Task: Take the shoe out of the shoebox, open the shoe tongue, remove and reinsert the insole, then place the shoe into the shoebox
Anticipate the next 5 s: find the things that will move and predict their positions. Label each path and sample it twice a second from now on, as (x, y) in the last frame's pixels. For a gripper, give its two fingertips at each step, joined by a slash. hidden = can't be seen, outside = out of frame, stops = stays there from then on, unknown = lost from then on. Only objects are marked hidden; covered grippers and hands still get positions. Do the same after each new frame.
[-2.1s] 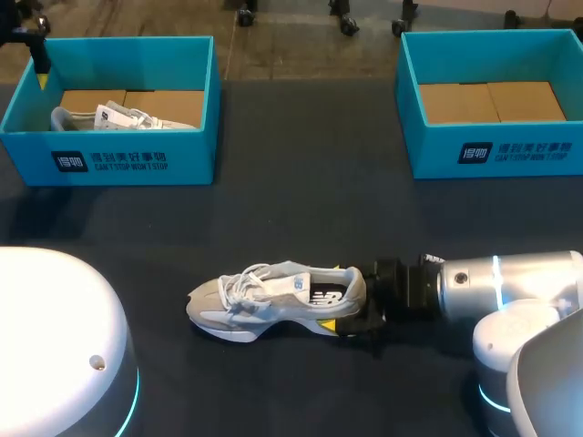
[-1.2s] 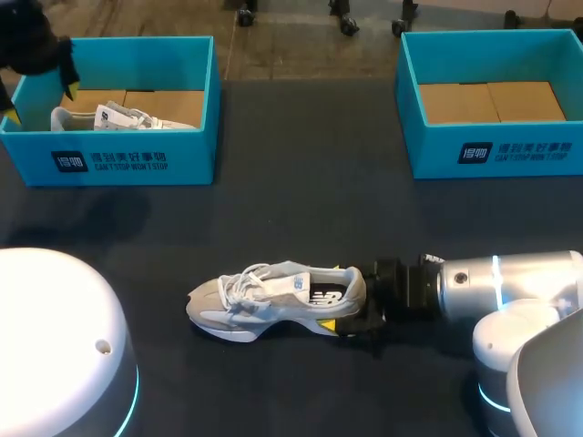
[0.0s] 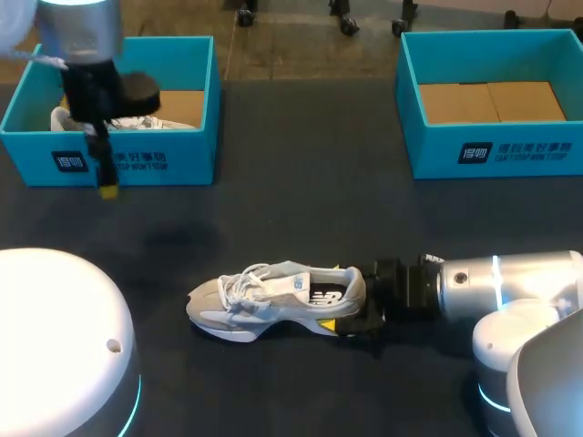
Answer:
robot's left gripper: (104, 161)/(111, 195) (145, 202)/(183, 229) (158, 216)/(212, 224) (189, 252)/(246, 249) (223, 255)/(279, 256) (250, 258)/(304, 260) (260, 271)/(313, 274) (270, 276)/(321, 281) (263, 284)/(313, 291) (261, 288)/(299, 295) (259, 286)/(284, 291)

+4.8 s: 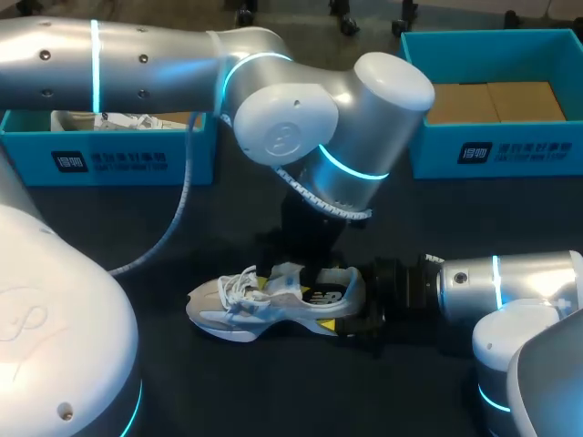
robot's left gripper: (262, 286)/(291, 292) (255, 283)/(277, 287) (249, 280)/(258, 281) (233, 272)/(235, 272) (210, 279)/(212, 279) (202, 293)/(218, 290) (198, 276)/(224, 272) (205, 244)/(240, 243) (246, 241)/(248, 241) (248, 239)/(248, 239) (285, 247)/(285, 247)

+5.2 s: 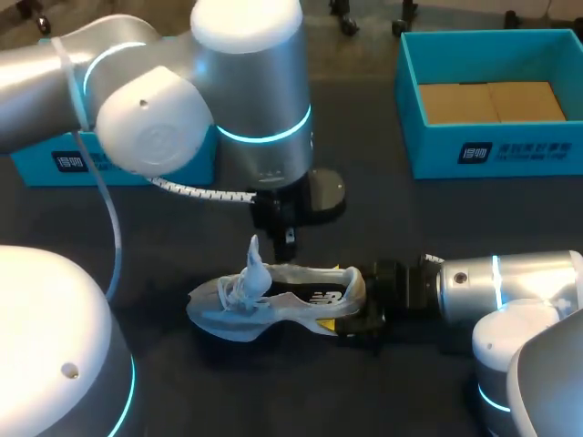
robot's left gripper: (287, 261)/(287, 261) (298, 261)/(298, 261) (310, 282)/(310, 282) (319, 292)/(318, 292) (313, 304)/(313, 304) (295, 305)/(295, 306) (295, 305)/(295, 316) (297, 301)/(297, 316) (299, 294)/(299, 296) (298, 292)/(298, 293) (295, 281)/(295, 283)

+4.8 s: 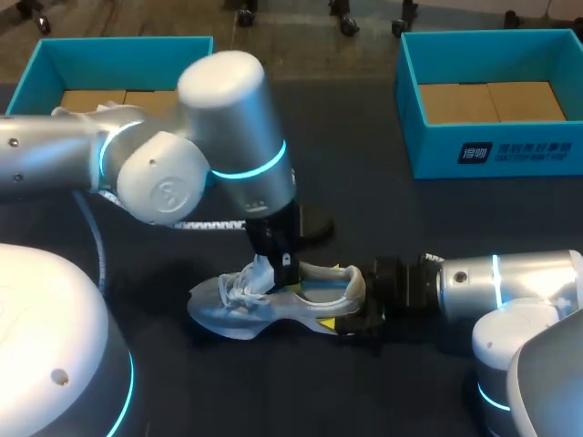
blue and black insole: (286, 292) (287, 287) (295, 284) (304, 283) stops
robot's left gripper: (295, 287)/(296, 289) (293, 273)/(293, 274) (298, 274)/(298, 275) (323, 277)/(324, 279) (327, 260)/(333, 285) (320, 267)/(326, 290) (321, 279)/(325, 292) (319, 278)/(327, 299) (318, 277)/(327, 298) (320, 275)/(331, 298) (321, 272)/(332, 294)

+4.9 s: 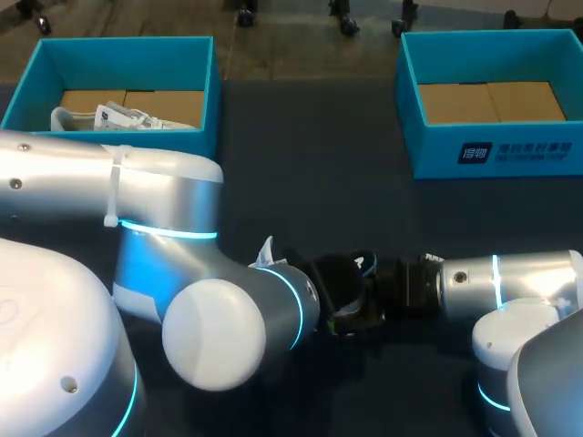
blue and black insole: (307, 283) (307, 283) (307, 281) (321, 276) (343, 255) (346, 223) (344, 190) (333, 163) (309, 146) (284, 128) (228, 136)
robot's left gripper: (322, 273)/(333, 296) (318, 271)/(328, 292) (325, 281)/(326, 283) (345, 270)/(346, 272) (375, 248)/(376, 250) (392, 206)/(393, 208) (368, 172)/(368, 174) (357, 120)/(357, 121) (318, 115)/(318, 116) (300, 100)/(300, 101) (234, 112)/(234, 113)

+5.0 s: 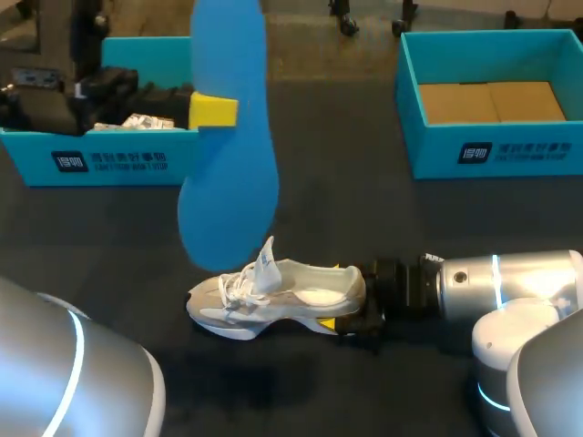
robot's right gripper: (317, 321)/(321, 283) (317, 321)/(321, 283) (318, 320)/(321, 283) (330, 328)/(334, 284) (353, 319)/(356, 277) (353, 307)/(358, 266) (341, 301)/(349, 257) (340, 306)/(348, 261) (335, 305)/(342, 260) (326, 280)/(329, 236) (313, 285)/(316, 244)

